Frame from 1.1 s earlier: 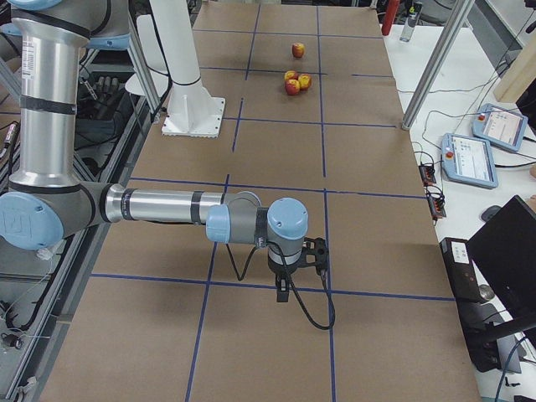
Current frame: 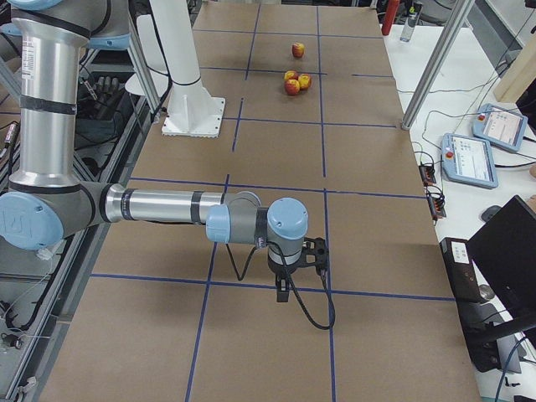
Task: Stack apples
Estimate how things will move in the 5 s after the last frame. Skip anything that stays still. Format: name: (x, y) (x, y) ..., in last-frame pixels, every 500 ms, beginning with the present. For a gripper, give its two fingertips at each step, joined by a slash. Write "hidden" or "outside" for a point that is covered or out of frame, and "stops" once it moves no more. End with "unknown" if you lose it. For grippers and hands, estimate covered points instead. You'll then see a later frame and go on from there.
red-yellow apple: (298, 50) (298, 50) (298, 50) (298, 50) (298, 50) (298, 51) (297, 50) (299, 49) (302, 52) (299, 62) (298, 67)
right gripper: outside outside (302, 38)/(301, 32) (301, 44)/(300, 38) (300, 50)/(299, 44) (299, 53)/(299, 47) (298, 52)/(298, 47) (302, 51)/(299, 46) (307, 55)/(300, 50) (305, 65)/(297, 59) (304, 70)/(295, 65)

